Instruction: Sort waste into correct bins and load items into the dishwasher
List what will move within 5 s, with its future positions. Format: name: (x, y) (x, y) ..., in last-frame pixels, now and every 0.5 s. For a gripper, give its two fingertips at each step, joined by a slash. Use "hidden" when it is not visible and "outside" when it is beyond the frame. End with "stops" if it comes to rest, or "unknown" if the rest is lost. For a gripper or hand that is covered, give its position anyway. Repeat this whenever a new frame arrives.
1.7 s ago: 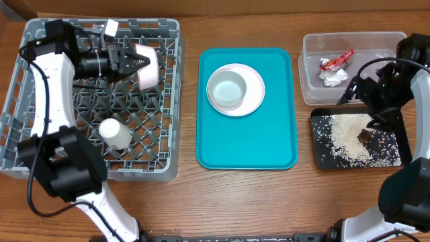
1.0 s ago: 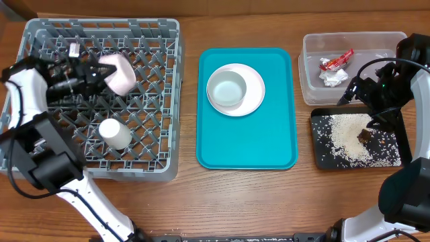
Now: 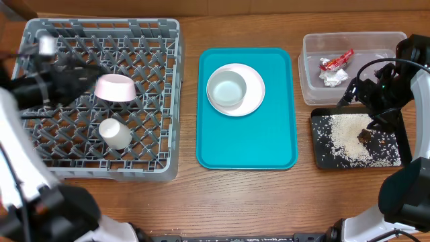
pale grey bowl: (226, 89) (226, 89) (226, 89) (226, 89) (221, 80) (195, 36) (173, 36) (152, 47) (149, 46) stops
robot's left gripper: (95, 84)/(111, 71) (183, 66)/(220, 74) (230, 72)/(261, 85) (239, 95)/(251, 101) (246, 96)/(246, 96) (209, 32)/(209, 32) (170, 34)/(170, 34) (147, 38)/(147, 38) (139, 37)/(139, 37) (140, 36)/(140, 36) (143, 37)/(143, 37)

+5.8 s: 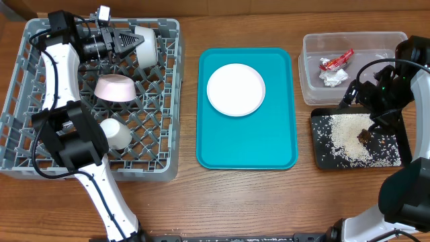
pale grey bowl: (146, 46) (137, 56) (134, 61) stops
pinkish white plate: (236, 89) (236, 89) (236, 89) (236, 89) (236, 89) (236, 89) (236, 89) (223, 99) (221, 100) (213, 80) (184, 58)
robot's left gripper: (143, 38)/(143, 38) (119, 64)/(120, 46) (91, 56)/(102, 38) (132, 50)/(168, 46) (196, 77)/(233, 84) (213, 91)/(247, 99) (231, 100)/(260, 109) (240, 117)/(245, 119) (243, 115)/(243, 115) (252, 78)/(253, 78) (202, 53)/(202, 53)

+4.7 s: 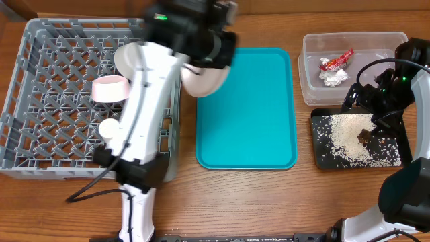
pinkish white plate: (206, 69) (180, 59) (171, 71) (165, 98) (161, 97) (167, 87) stops
robot's left gripper: (229, 61)/(230, 61) (193, 49)/(193, 49) (174, 66)/(175, 66) (162, 95)/(171, 87) (138, 95)/(159, 88) (136, 83)/(178, 88) (126, 94)/(170, 102) (97, 138)/(144, 138) (61, 177)/(113, 170) (49, 197)/(101, 184) (49, 197)/(101, 184)
robot's right gripper: (339, 114)/(370, 134) (339, 114)/(370, 134) (339, 114)/(370, 134) (339, 114)/(370, 134) (339, 113)/(370, 133) (333, 93)/(364, 110) (332, 69)/(365, 83) (332, 67)/(366, 81) (344, 74)/(383, 84) (343, 106)/(383, 114) (340, 114)/(379, 123)

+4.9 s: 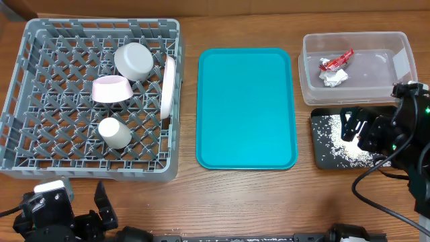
robot's right gripper: (341, 113)/(381, 121) (335, 114)/(374, 123) (338, 95)/(377, 103) (319, 100)/(359, 94) (321, 124)/(361, 114) (309, 136)/(346, 127) (308, 138)/(343, 133) (319, 135)/(354, 135) stops

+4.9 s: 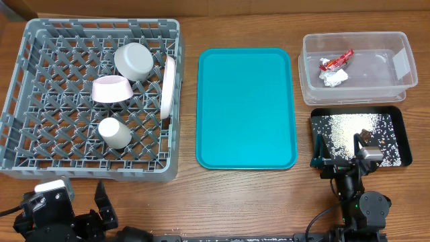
robot's left gripper: (49, 197)/(101, 184) (48, 198)/(100, 184) (52, 192)/(96, 167) (92, 157)/(128, 145) (105, 140)/(139, 134) (124, 143)/(158, 142) stops

